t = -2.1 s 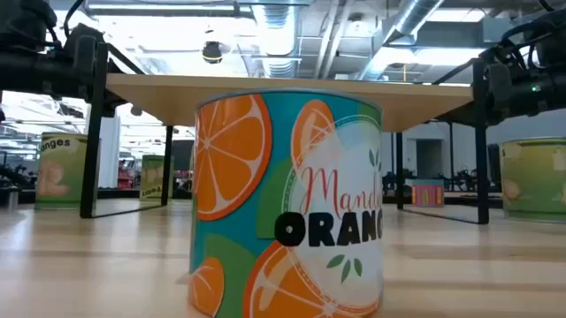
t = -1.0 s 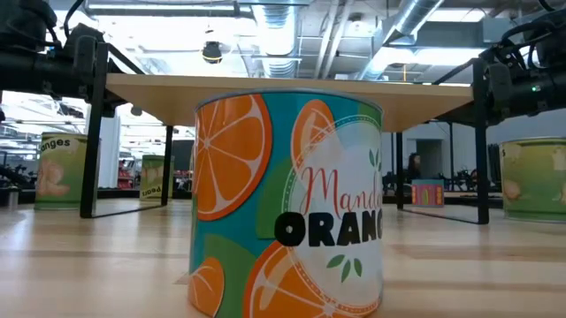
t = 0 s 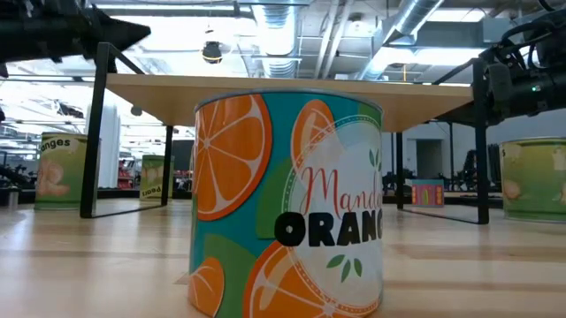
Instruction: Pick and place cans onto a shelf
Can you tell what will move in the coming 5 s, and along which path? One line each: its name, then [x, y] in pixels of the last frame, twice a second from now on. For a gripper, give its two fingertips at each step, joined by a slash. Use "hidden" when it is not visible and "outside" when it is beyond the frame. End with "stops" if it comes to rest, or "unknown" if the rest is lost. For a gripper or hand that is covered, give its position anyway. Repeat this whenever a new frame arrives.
robot's left gripper: [149, 29]/[149, 29] [158, 35]/[158, 35] [158, 22]/[158, 22] [139, 42]/[139, 42] [90, 74]/[90, 74] [89, 96]/[89, 96] [86, 107]/[85, 106] [77, 124]/[71, 122] [60, 123]/[46, 117] [62, 141]/[49, 140] [55, 135]/[54, 135]

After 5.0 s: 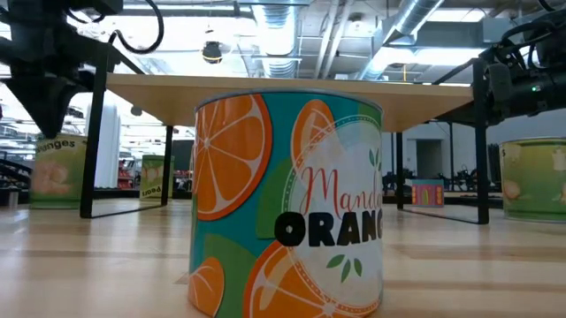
green Oranges can: [61, 171] [114, 82] [190, 37] [199, 51] [209, 64] [210, 73] [207, 79] [214, 72] [212, 72] stops
robot's left gripper: [55, 135]/[54, 135] [101, 51]/[101, 51] [177, 7]/[177, 7] [222, 31]/[222, 31] [208, 43]/[208, 43] [202, 54]/[202, 54] [202, 52]/[202, 52] [206, 51]/[206, 51] [207, 43]/[207, 43] [208, 48]/[208, 47] [214, 37]/[212, 33]

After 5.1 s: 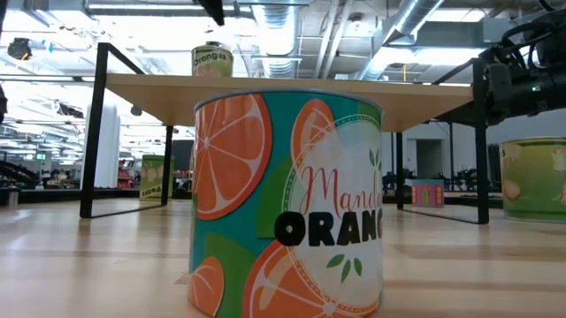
green Pears can: [543, 179] [543, 179] [543, 179] [543, 179] [543, 179] [543, 179] [543, 179] [543, 179] [542, 180] [541, 172] [555, 131]
robot's left gripper: [219, 24]/[217, 18] outside outside [147, 5]/[147, 5] [145, 16]/[145, 16] [145, 16]/[145, 16] [145, 16]/[145, 16] [145, 19]/[145, 19] [146, 25]/[146, 25] stops
robot's right gripper: [427, 119]/[427, 120] [427, 119]/[427, 120] [427, 119]/[427, 120] [425, 105]/[425, 106] [433, 45]/[433, 45] [467, 72]/[467, 73] [543, 89]/[541, 90] [564, 131]/[557, 131] [547, 148]/[539, 146] [542, 143]/[541, 143] [563, 81]/[562, 81]

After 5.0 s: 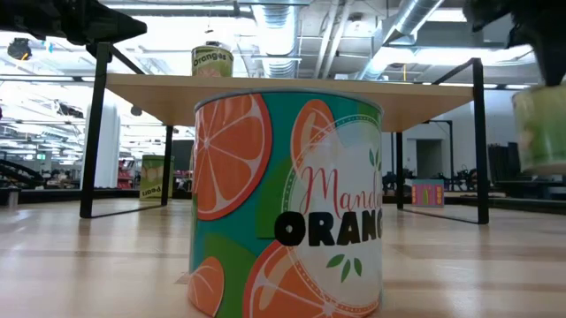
green Pears can: [555, 131] [527, 25] [430, 11] [331, 37] [291, 62] [287, 69] [284, 71] stops
robot's left gripper: [145, 29]/[145, 29] [145, 30]/[145, 30] [145, 30]/[145, 30] [145, 29]/[145, 29] [145, 33]/[145, 33] [145, 36]/[145, 36] [144, 38]/[144, 38] [143, 45]/[143, 45] [143, 45]/[143, 45] [143, 45]/[143, 45] [140, 41]/[140, 41]
robot's right gripper: [563, 81]/[562, 81] outside outside [330, 16]/[330, 16] [292, 37]/[292, 37] [290, 43]/[291, 44] [283, 39]/[285, 43] [297, 16]/[297, 17] [302, 84]/[302, 84] [300, 91]/[300, 91] [301, 93]/[301, 93]

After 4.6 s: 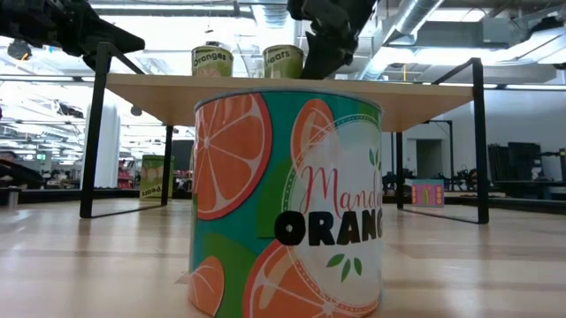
robot's left gripper: [143, 45]/[143, 45] [138, 40]/[138, 40] [128, 23]/[128, 23] [101, 8]/[101, 8] [92, 38]/[92, 38] [101, 49]/[101, 49] [105, 52]/[105, 52] [99, 31]/[99, 31] outside [128, 1]/[128, 1] [135, 9]/[135, 9]
robot's right gripper: [300, 91]/[300, 91] [297, 91]/[298, 91] [296, 91]/[296, 91] [292, 93]/[292, 93] [291, 92]/[291, 92] [291, 93]/[291, 93] [292, 93]/[292, 93] [293, 85]/[293, 85] [303, 45]/[303, 45] [325, 29]/[325, 29] [323, 34]/[323, 34]

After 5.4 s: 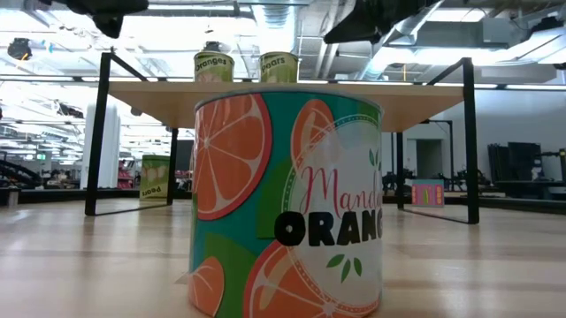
small pink and teal tin: [427, 193] [427, 193] [427, 193] [427, 193] [427, 193] [427, 193] [427, 193] [429, 193] [431, 193] [429, 175] [424, 152]
robot's left gripper: [147, 7]/[147, 7] [159, 3]/[159, 3] [162, 20]/[162, 20] [163, 29]/[163, 29] [157, 22]/[157, 22] [156, 33]/[156, 33] [152, 25]/[152, 25] [153, 27]/[153, 27] [155, 30]/[155, 30] [158, 35]/[158, 35] [158, 29]/[158, 29]
robot's right gripper: [325, 41]/[325, 41] [339, 46]/[339, 46] [339, 51]/[339, 51] [339, 51]/[339, 51] [343, 46]/[343, 47] [354, 73]/[354, 73] [406, 142]/[408, 142] [423, 176]/[427, 174] [432, 191]/[433, 189] [422, 176]/[422, 176] [410, 125]/[410, 125]

